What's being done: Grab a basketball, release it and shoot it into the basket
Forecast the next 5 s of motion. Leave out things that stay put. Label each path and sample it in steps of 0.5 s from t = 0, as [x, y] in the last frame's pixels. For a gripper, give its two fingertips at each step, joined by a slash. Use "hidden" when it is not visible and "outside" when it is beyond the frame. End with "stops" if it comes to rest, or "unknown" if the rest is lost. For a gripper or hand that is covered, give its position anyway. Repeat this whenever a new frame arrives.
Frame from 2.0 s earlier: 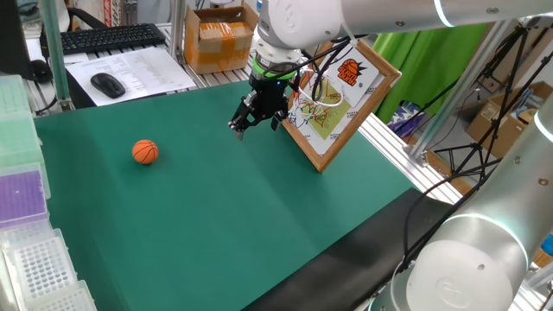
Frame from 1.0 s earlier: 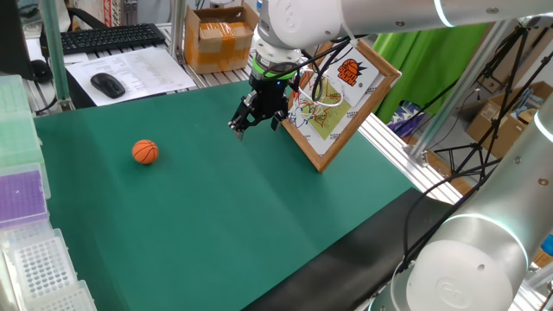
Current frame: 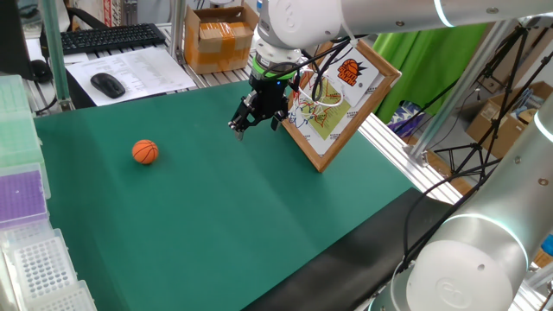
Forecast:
gripper: [238, 138]/[272, 129] [238, 142]/[268, 135] [242, 148]/[257, 145] [232, 148]/[233, 148] [219, 148]/[219, 148] [210, 150]/[210, 150] stops

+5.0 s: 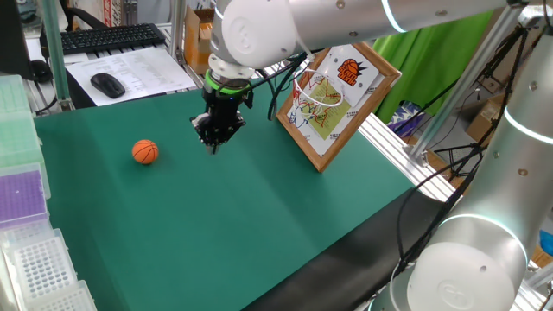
gripper: [209, 152]/[210, 152] [192, 143]/[198, 142] [162, 134]/[186, 132] [148, 134]/[187, 131] [146, 134]/[185, 132] [151, 136]/[182, 133] [154, 136]/[178, 135] [163, 137]/[168, 136] [166, 137]/[166, 137] [166, 137]/[166, 137] [156, 138]/[159, 138]

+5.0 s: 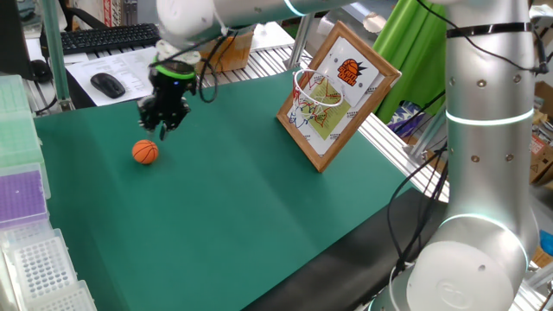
small orange basketball: [145, 152] [145, 152] [145, 152] [145, 152] [145, 152] [149, 152] [153, 153] [161, 155] [169, 157] [174, 160] [177, 166]
gripper: [152, 139]/[158, 138] [138, 137]/[155, 136] [124, 134]/[159, 132] [120, 138]/[159, 135] [121, 144]/[159, 140] [129, 148]/[159, 143] [133, 148]/[162, 143] [135, 148]/[164, 141] [143, 148]/[171, 141] [151, 152]/[179, 145] [159, 160]/[186, 153]

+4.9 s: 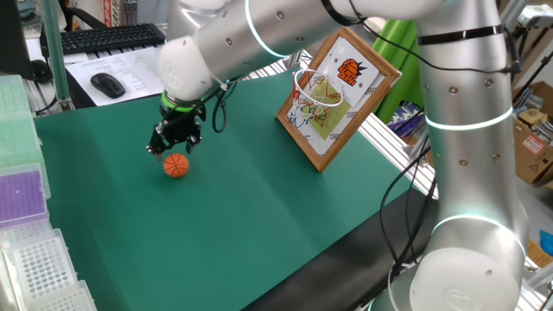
small orange basketball: [176, 165] [178, 168] [179, 171] [180, 174] [181, 169] [187, 148] [195, 129] [208, 119] stops
gripper: [158, 158]/[185, 151] [161, 166]/[188, 159] [163, 176]/[191, 169] [164, 174]/[186, 168] [167, 170]/[185, 166] [172, 151]/[189, 147] [182, 131]/[198, 126] [196, 122]/[212, 116] [198, 120]/[213, 112] stops

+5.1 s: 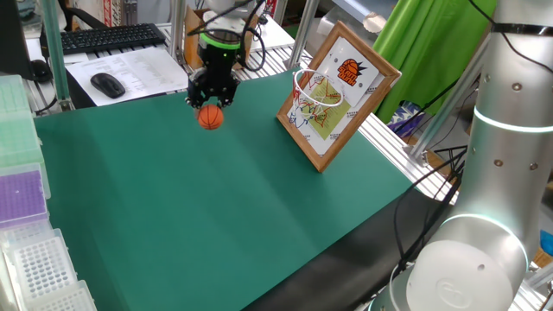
small orange basketball: [210, 117] [217, 109] [223, 103] [261, 86] [285, 79] [298, 72] [308, 69] [280, 92] [197, 143] [61, 200] [105, 289]
gripper: [197, 117]/[214, 116] [199, 114]/[217, 112] [215, 101]/[232, 97] [248, 90]/[262, 84] [272, 85]/[285, 77] [286, 74]/[298, 67] [299, 74]/[310, 66] [301, 75]/[312, 68] [300, 76]/[314, 67] [297, 76]/[309, 69] [286, 75]/[287, 75]

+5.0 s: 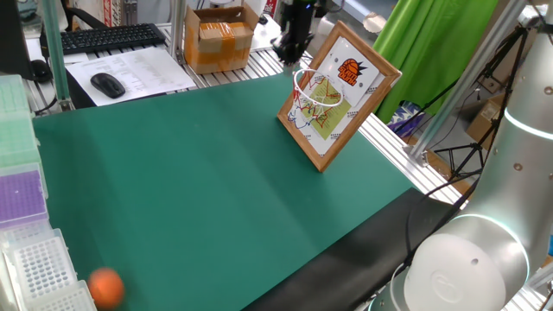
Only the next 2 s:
small orange basketball: [105, 289] hidden hidden hidden [190, 236]
gripper: [283, 77]/[283, 77] [270, 95]/[270, 95] [261, 109]/[261, 109] [259, 112]/[259, 112] [260, 113]/[260, 113]

